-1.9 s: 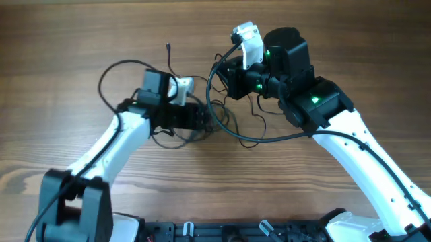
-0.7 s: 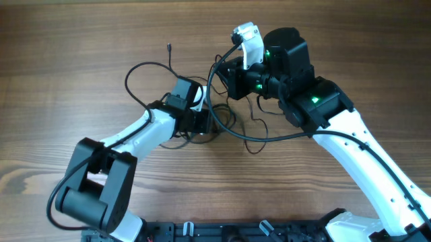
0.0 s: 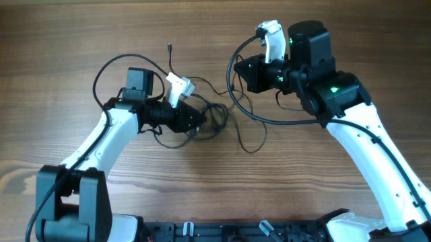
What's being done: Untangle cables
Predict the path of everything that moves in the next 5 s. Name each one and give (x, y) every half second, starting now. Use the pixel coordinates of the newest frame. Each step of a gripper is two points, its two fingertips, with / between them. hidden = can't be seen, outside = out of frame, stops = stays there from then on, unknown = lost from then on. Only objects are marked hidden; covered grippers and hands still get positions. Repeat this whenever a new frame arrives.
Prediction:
thin black cable: (236, 111) (236, 112) (235, 114) (235, 116) (235, 116) stops
thick black USB cable: (197, 122) (198, 122) (198, 122) (198, 121) (201, 116) (204, 109) (207, 101) (211, 102) stops
robot's left gripper: (200, 114)/(206, 119) (207, 112)/(216, 117) (200, 109)/(208, 113) (194, 103)/(206, 106) (199, 98)/(200, 98) (202, 104)/(202, 104) (201, 84)/(201, 84) (212, 92)/(212, 92) (209, 92)/(209, 92) (208, 87)/(208, 87) (208, 84)/(208, 84)
robot's right gripper: (236, 66)/(236, 66) (238, 74)/(238, 74) (241, 74)/(241, 74) (253, 83)/(254, 83) (253, 87)/(254, 87) (252, 92)/(252, 92) (234, 92)/(242, 85) (233, 97)/(245, 90) (215, 108)/(224, 112) (204, 101)/(217, 117) (208, 96)/(211, 102)

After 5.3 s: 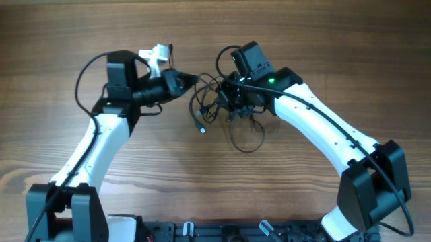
thin black cable: (237, 116) (242, 115) (246, 114) (250, 113) (256, 112) (259, 111) (256, 108) (237, 100) (228, 96) stops
thick black USB cable: (211, 101) (215, 103) (219, 104) (221, 105) (222, 106) (223, 106) (220, 104) (210, 99) stops
long thin black USB cable: (205, 92) (208, 93) (211, 95) (212, 95) (212, 95) (212, 95) (209, 93) (201, 84) (197, 80) stops
robot's left gripper: (196, 79)/(196, 79) (178, 98)/(191, 93) (164, 99)/(190, 98) (189, 104)/(205, 104) (222, 93)/(244, 95) (231, 103)/(253, 106) (237, 109)/(238, 109) (213, 81)/(213, 81) (207, 77)/(207, 77) (211, 77)/(211, 77) (213, 78)/(213, 78)
robot's right gripper: (218, 101)/(218, 101) (215, 92)/(215, 93) (223, 86)/(225, 90) (256, 96)/(264, 103) (281, 103)/(287, 108) (279, 103)/(286, 109) (271, 102)/(278, 107) (240, 91)/(246, 95) (201, 94)/(203, 94) (205, 85)/(209, 87) (209, 89)/(210, 89)

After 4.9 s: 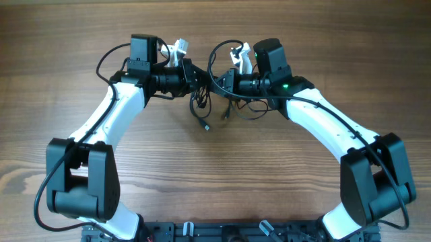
thin black cable: (229, 97) (230, 104) (234, 110) (233, 110) (234, 110) (235, 111) (232, 111) (227, 112) (224, 115) (223, 116) (221, 110)
long thin black USB cable: (197, 82) (199, 86) (202, 89) (201, 89) (201, 89) (199, 86) (180, 80) (168, 80) (167, 85) (167, 89) (174, 93)
robot's left gripper: (213, 78)/(213, 78) (207, 94)/(209, 93) (197, 104)/(210, 102) (185, 101)/(208, 100) (195, 102)/(205, 100) (184, 89)/(184, 89) (127, 37)/(127, 37) (115, 40)/(115, 40) (112, 43)/(112, 43) (117, 53)/(117, 53) (118, 55)/(118, 55)
robot's right gripper: (209, 88)/(210, 89) (216, 98)/(216, 98) (222, 91)/(223, 91) (217, 86)/(217, 86) (213, 78)/(213, 78) (221, 80)/(233, 83) (221, 84)/(240, 87) (231, 87)/(239, 94) (233, 87)/(251, 95) (200, 109)/(210, 118) (205, 108)/(212, 114)

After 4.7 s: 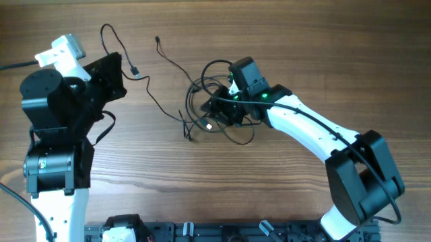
thin black cable: (223, 116) (220, 107) (218, 98) (221, 87) (236, 73) (304, 63) (350, 78) (347, 95) (352, 104) (359, 101) (363, 101)
long thin black USB cable: (168, 89) (178, 96) (188, 102) (205, 103) (213, 100) (231, 96) (236, 97) (236, 97) (234, 97) (227, 99) (224, 99)
robot's left gripper: (118, 54)/(118, 54) (118, 56)/(118, 56) (118, 81)/(145, 64) (160, 94)/(180, 79) (198, 111)/(201, 109) (189, 122)/(192, 120) (188, 122)/(193, 120) (188, 122)/(193, 120) (186, 116)/(208, 107) (175, 119)/(200, 108) (170, 120)/(194, 108)
robot's right gripper: (202, 109)/(209, 116) (203, 114)/(203, 114) (199, 72)/(199, 72) outside outside outside outside (396, 62)/(421, 78) (338, 78)/(338, 78) (234, 109)/(235, 109) (245, 85)/(256, 85)

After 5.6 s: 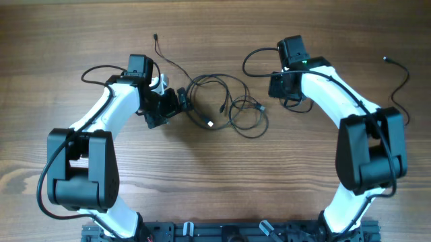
thin black cable: (367, 101) (386, 101) (400, 101) stops
thick black USB cable: (215, 101) (215, 101) (215, 101) (215, 101) (215, 101) (215, 101) (215, 101) (215, 101) (215, 101) (213, 102) (198, 92)
long thin black USB cable: (223, 99) (223, 99) (223, 99) (223, 99) (223, 99) (223, 99) (223, 99) (223, 99) (223, 99) (222, 99) (198, 88)
robot's left gripper: (170, 120)/(194, 108) (170, 120)/(194, 108) (169, 120)/(194, 108) (169, 120)/(194, 108) (176, 107)/(177, 106) (142, 122)/(160, 108) (127, 128)/(149, 107) stops
robot's right gripper: (275, 91)/(287, 93) (308, 68)/(308, 68) (362, 63)/(375, 73) (312, 83)/(334, 100) (249, 72)/(255, 72) (197, 87)/(205, 83) (182, 103)/(196, 97) (199, 82)/(215, 75) (199, 88)/(211, 77) (209, 86)/(210, 85) (193, 61)/(193, 61)

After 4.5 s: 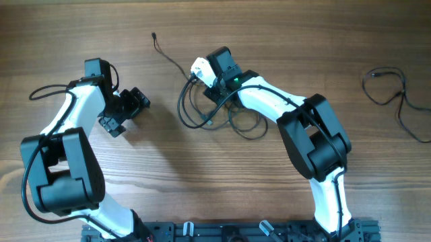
thick black USB cable: (213, 102) (197, 91) (174, 97) (205, 120) (205, 121) (205, 113) (205, 116) stops
long thin black USB cable: (222, 99) (197, 87) (170, 111) (176, 114) (185, 97) (204, 84) (211, 96) (218, 108) (216, 113) (211, 113) (207, 117)
robot's right gripper: (209, 85)/(209, 85) (193, 63)/(193, 63) (182, 54)/(183, 54) (189, 61)/(190, 61) (204, 19)/(204, 18) outside outside outside (258, 43)/(258, 43) (239, 58)/(239, 58) (223, 111)/(239, 107)

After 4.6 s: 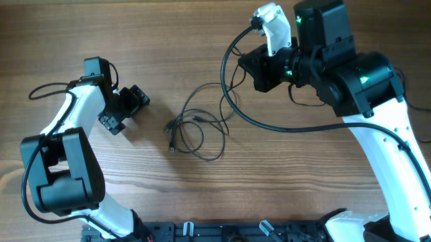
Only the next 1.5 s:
long thin black USB cable: (210, 113) (206, 117) (202, 122) (197, 126)
robot's right gripper: (240, 61)/(240, 61) (217, 112)/(240, 106) (196, 135)/(223, 115) (176, 151)/(180, 144)

